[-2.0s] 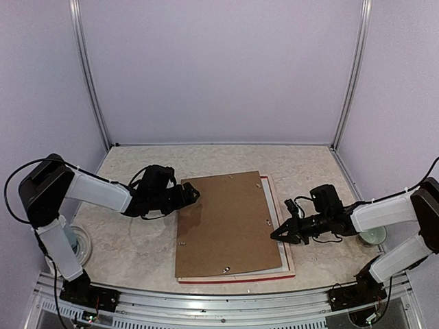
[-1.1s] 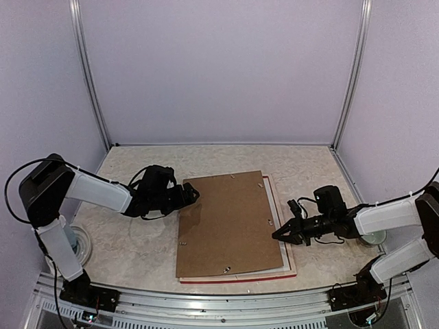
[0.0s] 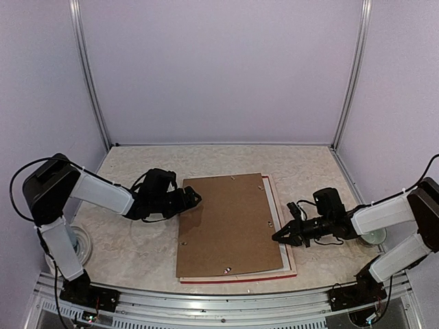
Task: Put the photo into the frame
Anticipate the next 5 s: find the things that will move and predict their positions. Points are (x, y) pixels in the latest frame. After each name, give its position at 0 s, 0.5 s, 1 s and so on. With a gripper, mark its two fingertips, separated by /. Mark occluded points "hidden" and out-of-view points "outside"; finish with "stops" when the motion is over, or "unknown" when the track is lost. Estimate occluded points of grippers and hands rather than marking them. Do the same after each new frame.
brown backing board: (226, 225) (227, 222) (229, 220) (232, 220) (234, 221) stops
robot's left gripper: (183, 207)/(201, 199) (182, 204)/(200, 195) (184, 202)/(202, 193) (188, 203)/(206, 194) (190, 204)/(209, 196) (191, 204)/(210, 196) (190, 200)/(210, 191) (186, 198)/(206, 189) stops
robot's right gripper: (274, 238)/(274, 238) (275, 235)/(275, 236) (276, 234)/(276, 235) (282, 231)/(283, 231) (284, 234)/(284, 234) (284, 234)/(284, 234) (285, 234)/(285, 234) (284, 235)/(284, 235) (283, 231)/(283, 231) stops

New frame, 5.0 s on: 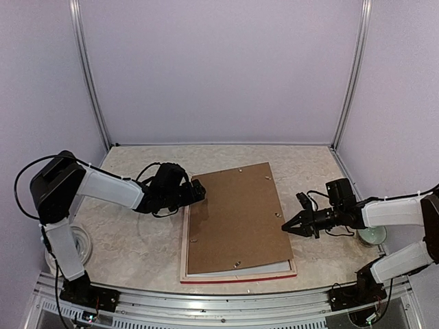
robot's left gripper: (183, 199)/(204, 191) (180, 195)/(201, 185) (181, 193)/(201, 183) (186, 199)/(207, 189) (188, 199)/(208, 189) (188, 199)/(208, 189) (188, 199)/(208, 189) (188, 199)/(208, 189) (186, 197)/(207, 188) (201, 191)/(224, 183) (203, 206)/(227, 200)
robot's right gripper: (284, 228)/(284, 228) (285, 227)/(285, 227) (285, 228)/(285, 228) (283, 232)/(283, 232) (281, 233)/(284, 237) (280, 226)/(288, 230) (278, 233)/(287, 237) (271, 235)/(281, 239) (273, 223)/(284, 226) (270, 225)/(280, 227) (269, 218)/(278, 220)

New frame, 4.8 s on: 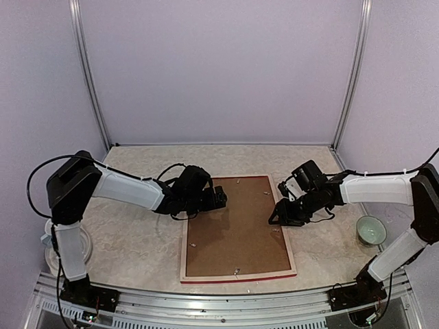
robot's left gripper: (202, 204)/(226, 198) (205, 206)/(229, 201) (221, 218)/(241, 215) (228, 225)/(244, 223) (229, 226)/(245, 223) (229, 226)/(245, 223) (229, 226)/(245, 223) (225, 222)/(242, 220) (222, 216)/(240, 214) (220, 219)/(238, 217) (220, 221)/(238, 219)
robot's right gripper: (269, 222)/(279, 224) (273, 216)/(279, 217) (277, 217)/(294, 213) (275, 226)/(290, 221) (271, 230)/(286, 225) (275, 228)/(284, 225) (279, 226)/(283, 225) (267, 215)/(284, 210) (263, 197)/(285, 192) (266, 192)/(284, 189) (264, 193)/(279, 189)

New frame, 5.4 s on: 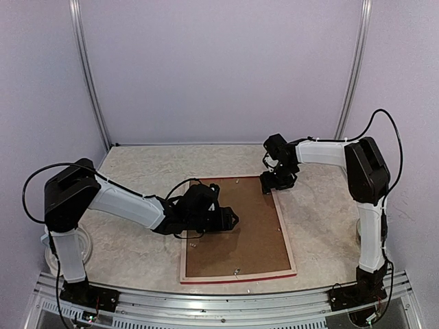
robot's left gripper: (220, 222)/(238, 220) (216, 217)/(234, 215) (208, 193)/(228, 189) (210, 201)/(229, 198) stops
robot's right gripper: (264, 192)/(280, 189) (263, 191)/(282, 187) (267, 185)/(287, 181) (267, 184)/(285, 180) (266, 187)/(283, 184) stops

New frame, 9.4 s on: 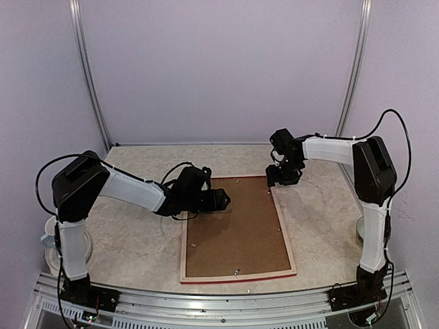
robot's left gripper: (211, 204)/(229, 201) (211, 204)/(229, 201) (211, 204)/(229, 201) (211, 204)/(229, 201) (211, 204)/(229, 201) (210, 204)/(229, 201) (210, 204)/(228, 201) (209, 204)/(228, 201) (205, 204)/(227, 201) (190, 183)/(215, 179) (174, 194)/(200, 192)
robot's right gripper: (269, 185)/(284, 184) (269, 188)/(284, 187) (270, 190)/(281, 189) (270, 190)/(278, 190) (271, 190)/(275, 189) (268, 190)/(280, 190) (269, 188)/(278, 188) (271, 197)/(288, 196) (267, 218)/(286, 215) (267, 216)/(288, 212) (267, 213)/(288, 209)

